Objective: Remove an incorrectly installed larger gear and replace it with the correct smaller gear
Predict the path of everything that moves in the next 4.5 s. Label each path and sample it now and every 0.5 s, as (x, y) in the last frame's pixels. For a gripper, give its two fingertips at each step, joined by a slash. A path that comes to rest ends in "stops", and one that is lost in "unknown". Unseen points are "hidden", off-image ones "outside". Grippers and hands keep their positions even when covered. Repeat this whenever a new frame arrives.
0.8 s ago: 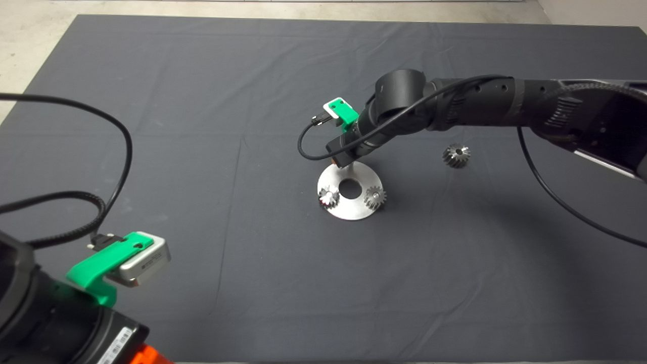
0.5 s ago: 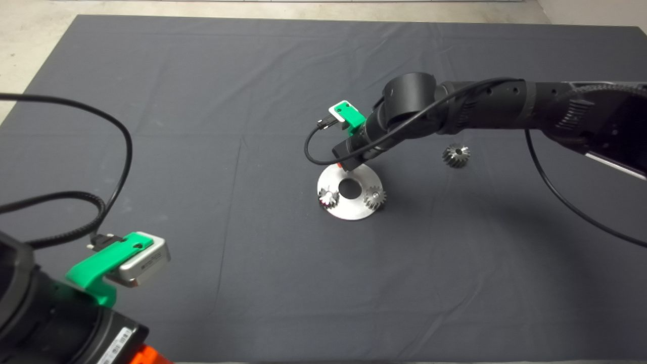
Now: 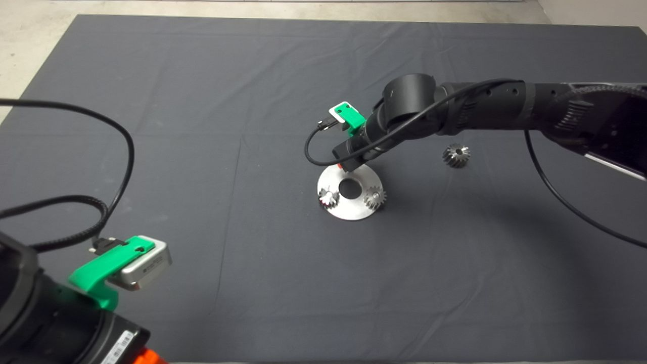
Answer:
robot's right gripper: (342, 164)/(355, 156) (342, 164)/(355, 156) (342, 161)/(355, 153) (344, 161)/(357, 153) (344, 164)/(357, 156) (344, 164)/(357, 156) (345, 160)/(358, 153) (345, 160)/(358, 152) (343, 159)/(359, 150) (360, 138)/(381, 125)

